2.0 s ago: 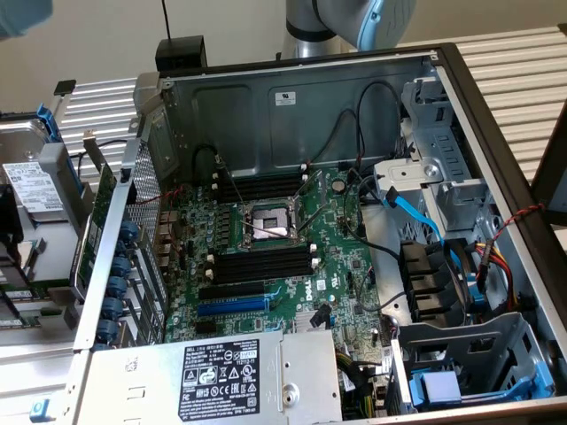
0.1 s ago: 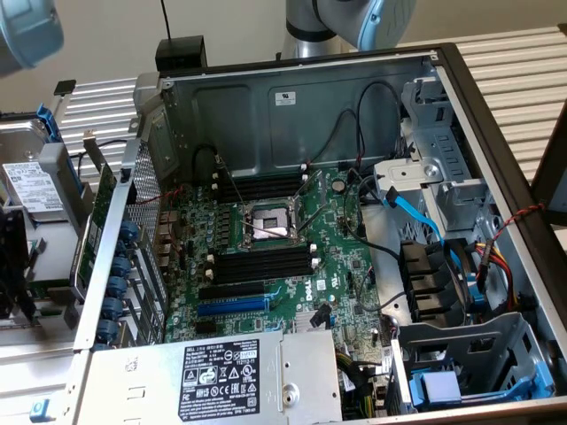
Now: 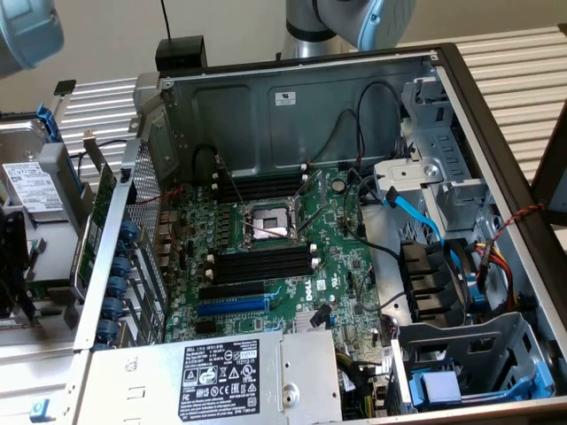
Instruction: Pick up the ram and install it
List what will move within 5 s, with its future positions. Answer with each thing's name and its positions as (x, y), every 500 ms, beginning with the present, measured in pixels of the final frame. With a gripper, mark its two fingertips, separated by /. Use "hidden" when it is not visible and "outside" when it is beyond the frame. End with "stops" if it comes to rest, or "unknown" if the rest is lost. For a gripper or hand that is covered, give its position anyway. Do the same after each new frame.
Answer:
green RAM stick: (14, 320) (13, 316) (10, 306) (5, 292) (4, 277) (3, 261) (2, 244) (2, 224) (3, 205) (5, 187) (10, 175)
black robot gripper: (30, 319)/(32, 313) (27, 315)/(29, 309) (20, 306)/(22, 300) (11, 293)/(12, 288) outside outside outside outside outside (6, 187)/(9, 182) (18, 176)/(20, 170)

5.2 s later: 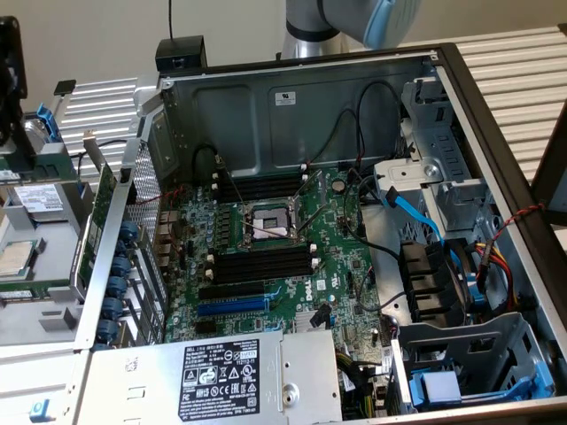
green RAM stick: (12, 170) (27, 160) (44, 153) (60, 149) (77, 146) (94, 143) (113, 141) (135, 138) (157, 135) (180, 133) (201, 131)
black robot gripper: (22, 171)/(25, 166) (38, 161)/(41, 155) (55, 153)/(58, 148) (73, 148)/(76, 143) (92, 145)/(93, 139) (108, 143)/(110, 137) (128, 140)/(130, 135) (150, 136)/(152, 131) (174, 133)/(175, 128) (196, 131)/(197, 126) (218, 129)/(219, 124)

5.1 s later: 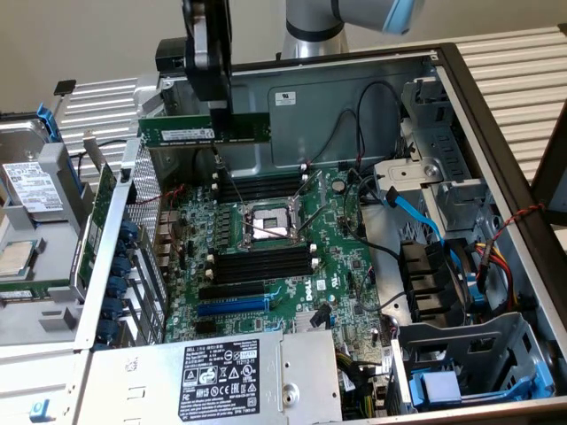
green RAM stick: (206, 130) (225, 127) (239, 126) (245, 126) (247, 132) (249, 140) (250, 148) (251, 157) (252, 166) (253, 174) (254, 180)
black robot gripper: (222, 128)/(223, 123) (242, 125)/(242, 120) (255, 124)/(255, 119) (260, 124)/(260, 119) (262, 130)/(262, 125) (263, 138)/(263, 133) (265, 146)/(265, 141) (266, 155)/(266, 150) (267, 164)/(267, 158) (267, 173)/(267, 167) (268, 178)/(268, 173)

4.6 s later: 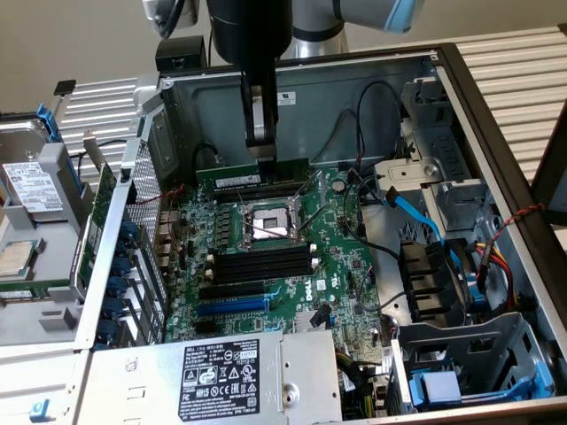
green RAM stick: (253, 176) (254, 181) (255, 186) (255, 190) (256, 195) (257, 201) (258, 205) (260, 210) (262, 217) (263, 227) (263, 235)
black robot gripper: (268, 174)/(268, 169) (268, 179)/(268, 174) (269, 184)/(269, 179) (270, 189)/(270, 184) (270, 194)/(270, 189) (271, 200)/(271, 195) (272, 204)/(272, 199) (273, 209)/(273, 204) (275, 217)/(275, 212) (277, 227)/(277, 221) (277, 234)/(277, 229)

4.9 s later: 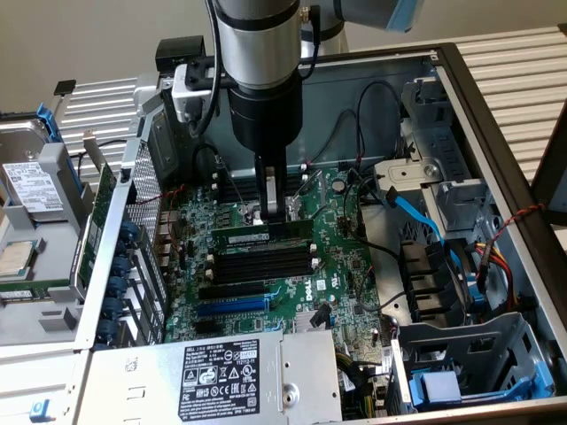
green RAM stick: (263, 234) (264, 241) (263, 245) (262, 248) (262, 249) (262, 251) stops
black robot gripper: (277, 233)/(277, 228) (277, 240)/(277, 234) (277, 244)/(277, 239) (276, 247)/(276, 242) (276, 249)/(276, 243) (276, 250)/(276, 244) stops

